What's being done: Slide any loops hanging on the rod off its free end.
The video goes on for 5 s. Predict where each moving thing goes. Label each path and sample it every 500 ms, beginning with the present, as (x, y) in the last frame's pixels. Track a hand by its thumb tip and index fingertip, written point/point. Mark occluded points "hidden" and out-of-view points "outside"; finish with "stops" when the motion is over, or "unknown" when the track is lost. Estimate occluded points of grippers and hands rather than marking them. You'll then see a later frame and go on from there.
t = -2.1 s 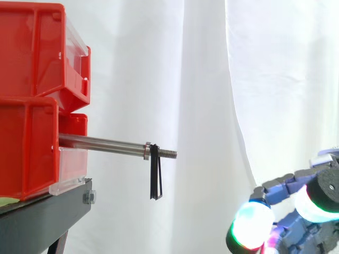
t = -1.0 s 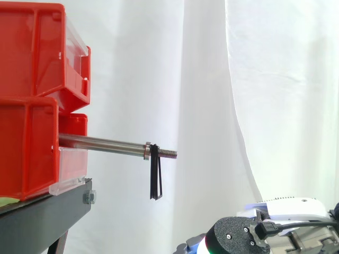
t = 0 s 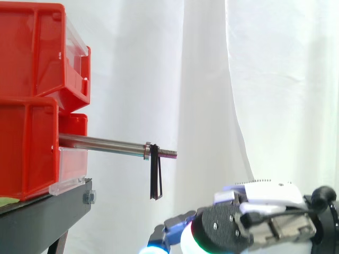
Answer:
black rectangular loops: (156, 172) (156, 172) (156, 172) (156, 172) (156, 172) (156, 172) (155, 171) (153, 165) (151, 162) (151, 165) (151, 170)
robot hand with glowing fingertips: (188, 248)/(158, 253) (183, 244)/(151, 252) (177, 241)/(144, 249) (172, 238)/(138, 247) (174, 223)/(141, 234) (176, 207)/(145, 222) (176, 192)/(146, 210) (168, 179)/(139, 194) (164, 171)/(134, 187) (163, 174)/(133, 190) (166, 183)/(134, 196)

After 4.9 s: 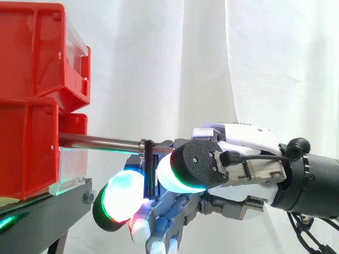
black rectangular loops: (151, 169) (152, 172) (152, 173) (152, 173) (154, 173) (155, 174) (169, 166) (191, 182) (221, 194) (243, 155) (247, 154)
robot hand with glowing fingertips: (164, 179)/(132, 192) (171, 195)/(139, 206) (168, 192)/(136, 198) (165, 195)/(138, 199) (163, 196)/(142, 198) (161, 197)/(146, 197) (181, 186)/(165, 188) (209, 200)/(194, 204) (246, 206)/(229, 214) (266, 161)/(248, 171) (274, 160)/(252, 169)

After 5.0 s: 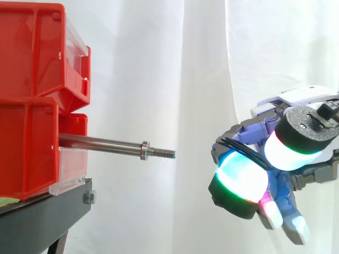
black rectangular loops: (247, 154) (252, 160) (253, 162) (254, 162) (258, 160) (269, 155) (280, 149) (298, 155) (313, 210) hidden hidden
robot hand with glowing fingertips: (274, 160)/(252, 169) (289, 165)/(255, 173) (285, 159)/(256, 175) (278, 150)/(257, 175) (282, 160)/(261, 171) (292, 160)/(268, 166) (303, 156)/(276, 160) (317, 156)/(284, 157) (320, 150)/(285, 155) (306, 139)/(285, 155) (307, 133)/(290, 150)

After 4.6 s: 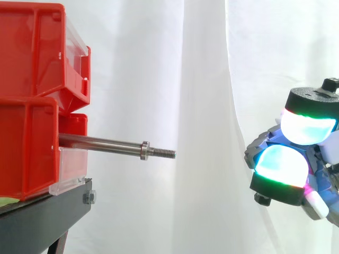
robot hand with glowing fingertips: (303, 137)/(285, 156) (308, 132)/(291, 148) (313, 128)/(297, 141) (321, 136)/(308, 148) (330, 144)/(318, 156) (338, 151)/(328, 163) (328, 130)/(313, 140) (316, 108)/(297, 117) (314, 105)/(296, 114) (311, 102)/(295, 111) (311, 102)/(295, 111)

